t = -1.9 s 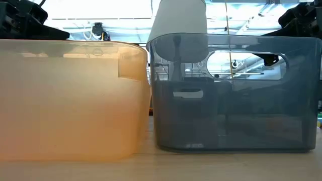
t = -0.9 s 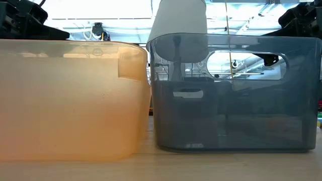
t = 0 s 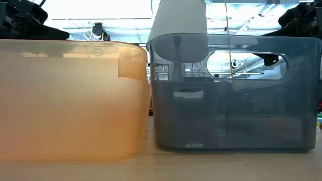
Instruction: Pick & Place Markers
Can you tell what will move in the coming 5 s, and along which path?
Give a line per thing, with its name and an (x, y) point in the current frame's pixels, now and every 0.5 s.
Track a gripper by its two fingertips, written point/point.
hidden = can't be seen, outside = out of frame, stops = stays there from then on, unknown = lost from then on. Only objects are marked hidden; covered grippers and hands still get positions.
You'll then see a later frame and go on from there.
robot's right gripper: (258, 51)/(250, 58) (258, 51)/(250, 58) (255, 44)/(251, 60) (249, 39)/(247, 55) (233, 5)/(231, 23) (300, 79)/(306, 79) (316, 104)/outside (319, 115)/outside (321, 118)/outside (319, 117)/(319, 117) (306, 116)/(310, 116)

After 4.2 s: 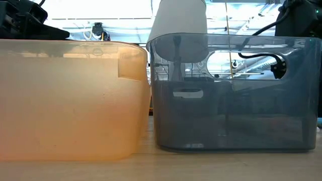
green marker: hidden hidden hidden hidden hidden hidden (241, 73) (220, 27) (215, 7) (219, 4) (209, 10)
robot's left gripper: (80, 44)/(70, 36) (80, 44)/(70, 36) (80, 44)/(70, 36) (80, 44)/(70, 36) (80, 44)/(70, 36) (80, 44)/(70, 36) (80, 44)/(70, 36) (80, 44)/(70, 36) (81, 41)/(70, 32) (77, 11)/outside (88, 43)/(87, 30)
robot's right gripper: outside (317, 117)/(319, 117) (306, 119)/(311, 119) (313, 125)/(317, 124) (317, 125)/(317, 124) (300, 106)/(301, 106) (245, 72)/(245, 72) (208, 5)/(208, 6) outside outside (207, 4)/(207, 5)

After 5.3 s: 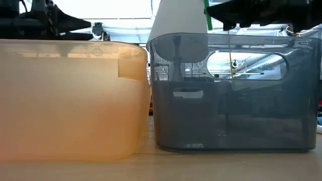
green marker: (207, 10) (178, 12) (178, 11) (178, 9) (178, 8) (178, 8) (179, 7) hidden hidden hidden hidden
robot's left gripper: (95, 36)/(93, 25) (153, 3)/outside outside (178, 3)/outside outside outside outside (163, 21)/(164, 20) (131, 74)/(132, 72) (128, 76)/(132, 69) (131, 70)/(135, 60)
robot's right gripper: (206, 10)/(205, 10) (178, 21)/(178, 21) (176, 14)/(176, 14) (177, 9)/(177, 9) (177, 10)/(177, 10) (177, 9)/(177, 10) (177, 9)/(177, 9) (182, 26)/(184, 26) (203, 11)/(206, 12) (204, 10)/(207, 11) (211, 13)/(214, 14)

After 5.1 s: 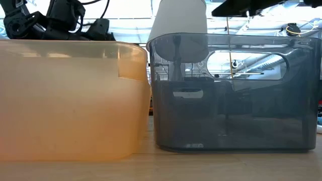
robot's left gripper: (133, 66)/(136, 56) (137, 44)/(137, 34) (137, 48)/(137, 38) (137, 48)/(137, 38) (137, 49)/(137, 40) (137, 50)/(137, 41) stops
robot's right gripper: (213, 12)/(217, 13) (211, 27)/(211, 30) (234, 76)/(236, 76) (240, 102)/(242, 102) (249, 93)/(249, 96) (266, 102)/(266, 104) (276, 107)/(277, 108) (271, 106)/(273, 107) (281, 107)/(282, 108) (297, 118)/(298, 118) (291, 121)/(293, 121)

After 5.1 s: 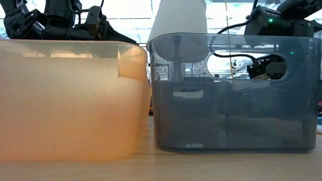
yellow marker: hidden hidden hidden hidden hidden hidden hidden (249, 90) (192, 27) (182, 17) (180, 15)
robot's left gripper: (137, 52)/(137, 43) (137, 52)/(137, 43) (136, 52)/(137, 44) (136, 53)/(137, 44) (136, 53)/(137, 45) (136, 53)/(137, 45) (136, 53)/(137, 45) (136, 53)/(137, 45) (142, 40)/(144, 32) (163, 22)/(162, 16) (188, 27)/(191, 22)
robot's right gripper: (289, 120)/(292, 121) (284, 120)/(284, 120) (283, 116)/(284, 117) (277, 120)/(279, 120) (284, 127)/(284, 127) (291, 127)/(291, 126) (302, 121)/(302, 121) (264, 94)/(264, 94) (196, 35)/(196, 36) (178, 13)/(178, 14) (177, 11)/(177, 12)

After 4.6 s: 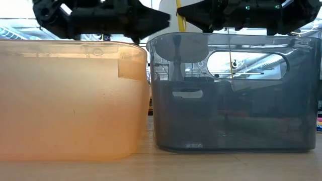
yellow marker: (180, 16) (180, 15) (180, 15) (163, 28) (149, 38) hidden hidden hidden hidden hidden hidden
robot's left gripper: (170, 24)/(171, 18) (190, 25)/(193, 19) (192, 21)/(192, 18) (182, 28)/(183, 27) (143, 74)/(143, 73) (139, 81)/(141, 78) (140, 77)/(142, 73) (139, 41)/(141, 36) (135, 31)/(136, 26) (135, 32)/(136, 27) (135, 34)/(136, 29)
robot's right gripper: (177, 11)/(177, 12) (177, 11)/(177, 12) (177, 10)/(177, 11) (185, 14)/(185, 18) (202, 5)/(200, 10) (202, 8)/(201, 12) (203, 9)/(201, 14) (218, 69)/(221, 70) (221, 110)/(226, 109) (220, 120)/(224, 119) (225, 121)/(226, 120)

